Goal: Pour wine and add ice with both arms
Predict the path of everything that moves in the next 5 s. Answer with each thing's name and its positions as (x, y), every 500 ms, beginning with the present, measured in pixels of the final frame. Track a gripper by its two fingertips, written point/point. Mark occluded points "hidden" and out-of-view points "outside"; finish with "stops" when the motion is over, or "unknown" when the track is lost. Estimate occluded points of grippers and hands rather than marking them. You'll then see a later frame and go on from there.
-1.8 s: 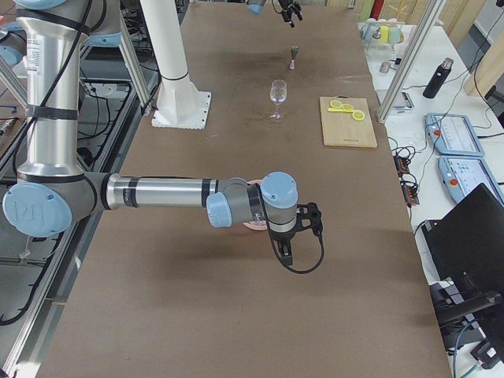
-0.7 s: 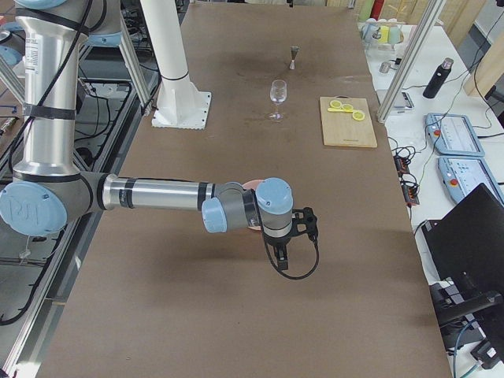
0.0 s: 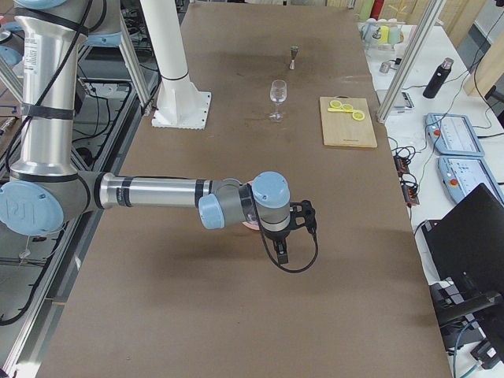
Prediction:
clear ice cube: hidden (256, 207) (256, 207) (256, 207) (256, 207) (256, 207) (256, 207) (256, 207) (256, 203) (266, 180) (278, 151)
robot's right gripper: (278, 230)/(283, 257) (283, 199)/(285, 225) (277, 181)/(274, 204) (268, 184)/(264, 204) (265, 190)/(261, 206) (263, 196)/(260, 208) (261, 199)/(258, 209) (259, 201)/(257, 211) (259, 202)/(258, 207) (267, 180)/(267, 185) (279, 150)/(279, 155)

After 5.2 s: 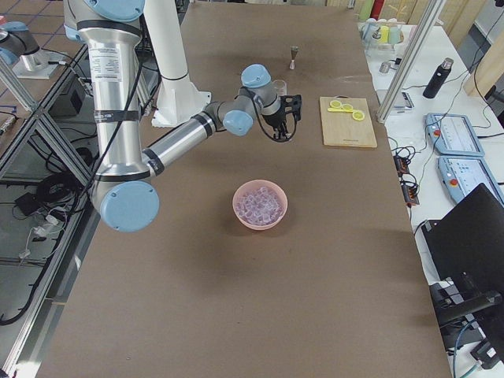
clear ice cube: (283, 139) (281, 117) (279, 94) (278, 82) (277, 80) (276, 81) (277, 87) (278, 95) (278, 96) (278, 96) hidden
robot's right gripper: (285, 138)/(285, 143) (287, 104)/(286, 109) (281, 87)/(280, 91) (281, 79)/(279, 83) (277, 81)/(276, 84) (277, 81)/(276, 84) (277, 80)/(275, 86) (278, 75)/(273, 87) (284, 78)/(280, 90) (298, 95)/(297, 108) (312, 130)/(317, 144)

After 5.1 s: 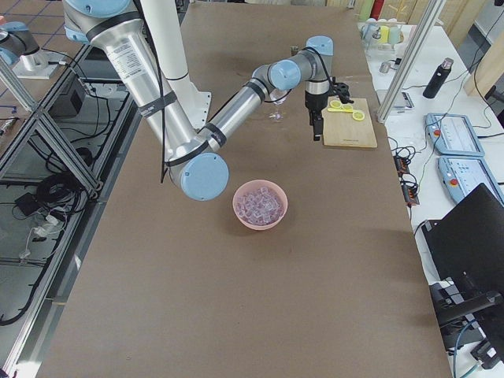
robot's right gripper: (313, 135)/(319, 150) (305, 180)/(314, 198) (272, 233)/(279, 257) (263, 260)/(266, 287) (275, 254)/(278, 282) (273, 255)/(275, 283) (276, 255)/(277, 284) (279, 250)/(282, 278) (281, 243)/(285, 272) stops

